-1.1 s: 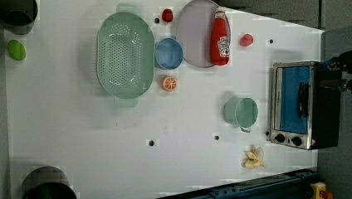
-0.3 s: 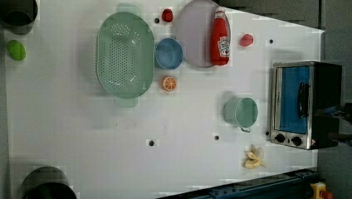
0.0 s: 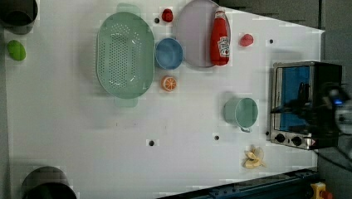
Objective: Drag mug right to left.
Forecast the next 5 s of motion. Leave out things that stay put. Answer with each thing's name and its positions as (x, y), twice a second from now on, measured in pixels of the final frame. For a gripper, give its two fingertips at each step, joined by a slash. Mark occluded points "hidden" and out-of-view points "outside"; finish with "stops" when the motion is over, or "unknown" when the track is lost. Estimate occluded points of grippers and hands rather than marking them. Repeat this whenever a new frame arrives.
green mug: (241, 113) (241, 113) (241, 113) (240, 112) (235, 112) (225, 111) (215, 113) (205, 114) (190, 113) (172, 113) (162, 113)
black robot gripper: (271, 111)/(289, 129) (236, 117)/(252, 123) (226, 110)/(241, 113) (225, 114)/(236, 114) (221, 111)/(230, 112) (210, 112)/(219, 112) (200, 115)/(209, 115) (189, 114)/(198, 114) (172, 113)/(181, 113) (152, 112)/(162, 113) (138, 115)/(152, 116)

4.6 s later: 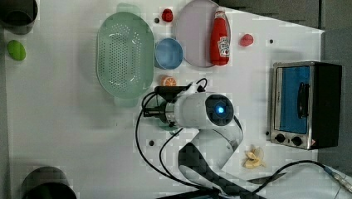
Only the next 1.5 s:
black robot gripper: (146, 112)/(156, 113) (137, 115)/(154, 116) (192, 93)/(211, 101) (247, 71)/(269, 86)

